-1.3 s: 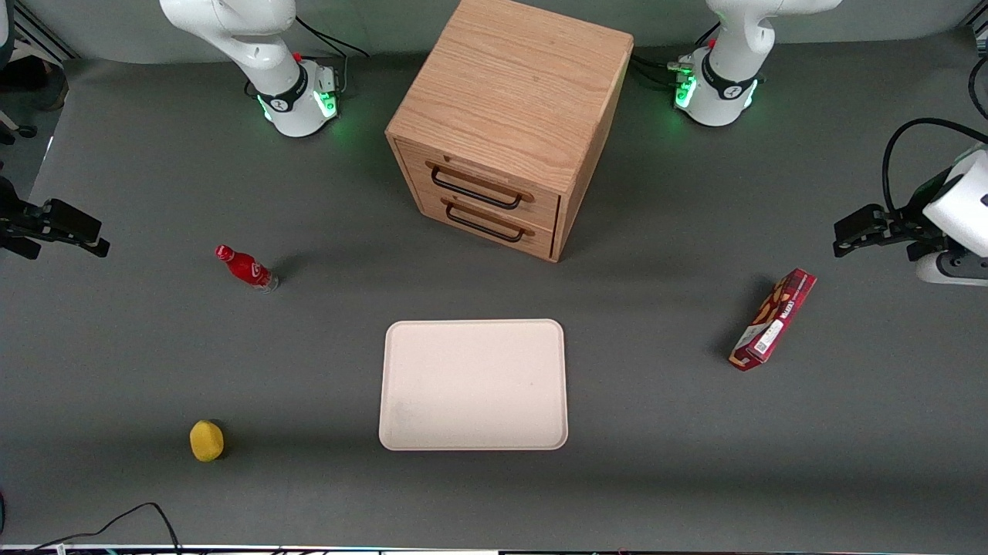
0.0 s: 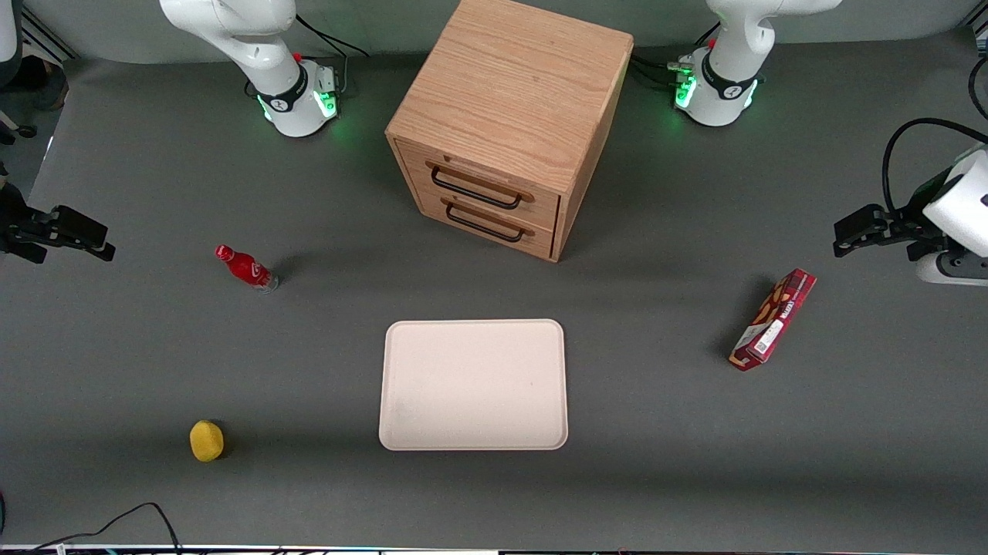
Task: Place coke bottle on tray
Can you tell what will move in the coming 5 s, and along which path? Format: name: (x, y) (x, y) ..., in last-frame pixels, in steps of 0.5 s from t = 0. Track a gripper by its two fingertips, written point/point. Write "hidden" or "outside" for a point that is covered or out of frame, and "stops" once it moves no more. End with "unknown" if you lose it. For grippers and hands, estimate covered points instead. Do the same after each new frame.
red coke bottle: (249, 270) (249, 270) (249, 270) (249, 270) (249, 270) (249, 270) (249, 270) (249, 270) (249, 270) (249, 270) (274, 294)
gripper: (48, 258)/(111, 256) (51, 261)/(113, 258) (52, 261)/(114, 258) (58, 262)/(120, 259) (127, 275)/(182, 269) (172, 286)/(220, 280) (197, 273)/(241, 266) (210, 272)/(245, 266) (216, 265)/(246, 260) (223, 261)/(237, 258) (244, 280)/(259, 277)

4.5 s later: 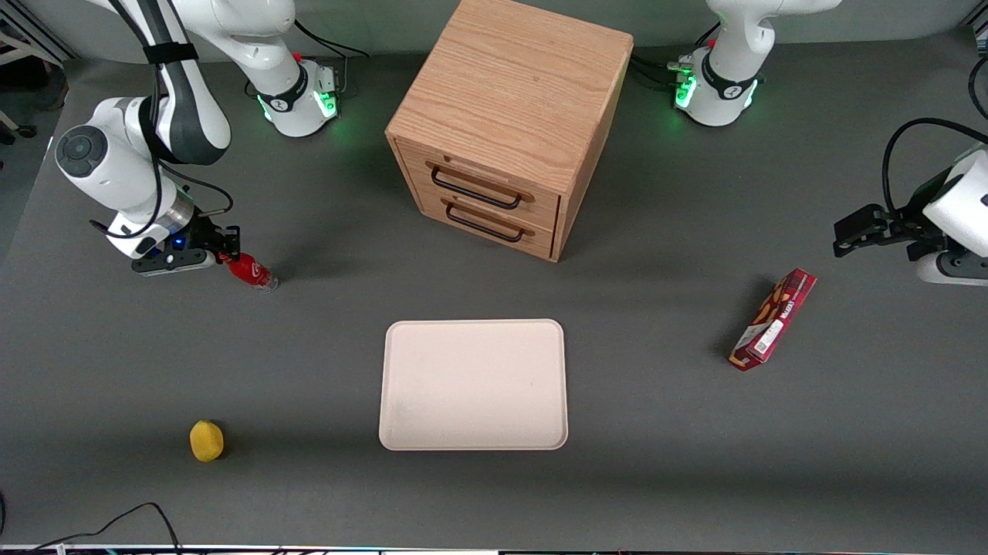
red coke bottle: (249, 270) (277, 296) (325, 338) (373, 379) (390, 394) (397, 399) stops
gripper: (223, 261)/(237, 259) (247, 284)/(263, 282) (347, 340)/(363, 338) (364, 379)/(380, 378) (368, 390)/(383, 390) (368, 397)/(391, 397) (347, 398)/(395, 398) (279, 367)/(333, 370) (212, 336)/(269, 339) (174, 305)/(230, 308) (42, 257)/(101, 255)

